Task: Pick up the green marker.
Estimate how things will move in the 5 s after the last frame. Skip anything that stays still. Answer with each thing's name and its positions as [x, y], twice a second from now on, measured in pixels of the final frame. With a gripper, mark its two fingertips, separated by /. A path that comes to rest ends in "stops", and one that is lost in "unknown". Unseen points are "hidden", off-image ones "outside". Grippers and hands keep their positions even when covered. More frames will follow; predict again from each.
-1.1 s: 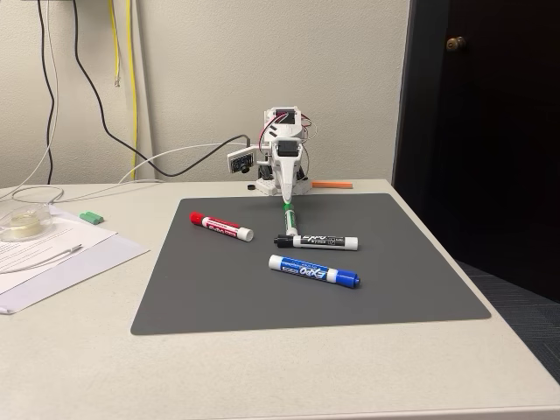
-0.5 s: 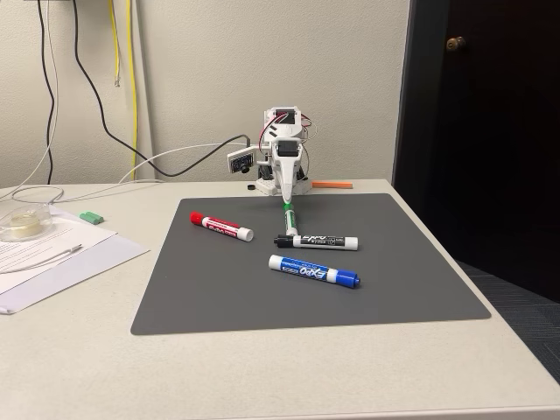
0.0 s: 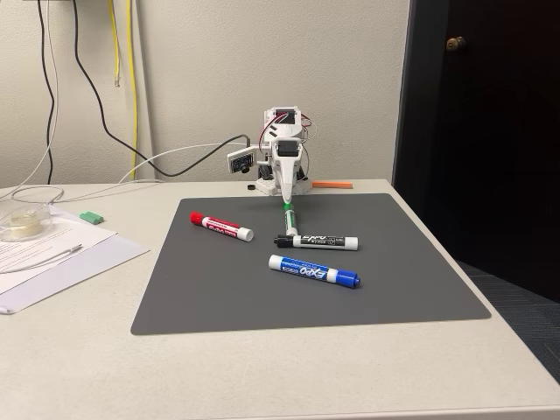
green marker: [290, 219] [290, 219] [290, 219] [290, 219] [290, 219] [290, 219] [290, 219] [288, 220] [294, 185] [291, 131] [284, 120]
white robot gripper: [287, 204]/[287, 202] [287, 204]/[287, 202] [277, 197]/[279, 197] [273, 202]/[277, 202] [278, 217]/[288, 216] [280, 221]/[306, 221] [281, 228]/[300, 228] [282, 228]/[295, 228] [289, 191]/[299, 187] [288, 137]/[290, 128] [280, 126]/[279, 116]

